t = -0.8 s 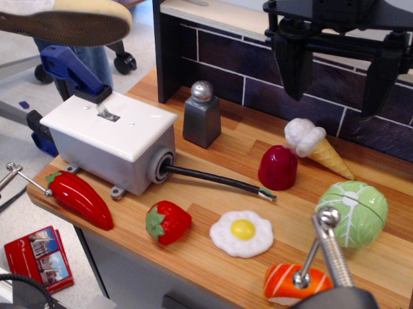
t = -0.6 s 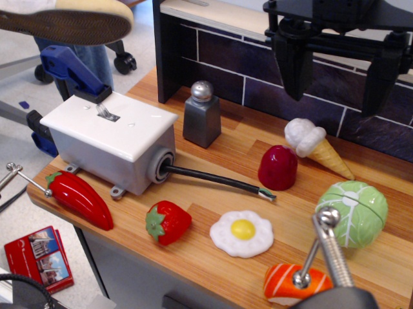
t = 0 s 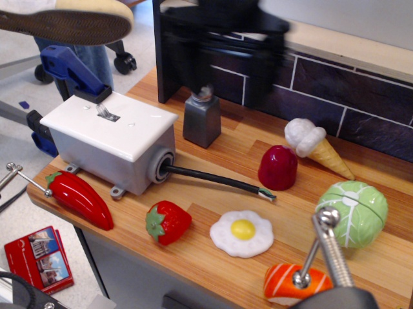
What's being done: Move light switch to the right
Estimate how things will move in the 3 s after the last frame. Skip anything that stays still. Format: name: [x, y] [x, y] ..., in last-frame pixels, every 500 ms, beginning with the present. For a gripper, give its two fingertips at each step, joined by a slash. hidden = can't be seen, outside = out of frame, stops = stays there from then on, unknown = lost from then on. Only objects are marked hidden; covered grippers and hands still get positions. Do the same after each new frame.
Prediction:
black robot gripper: [196, 94]/[254, 108] [114, 95]/[163, 113] [78, 99]/[124, 119] [80, 98]/[126, 118] [70, 104]/[112, 123] [76, 109]/[116, 127] [95, 114]/[135, 131]

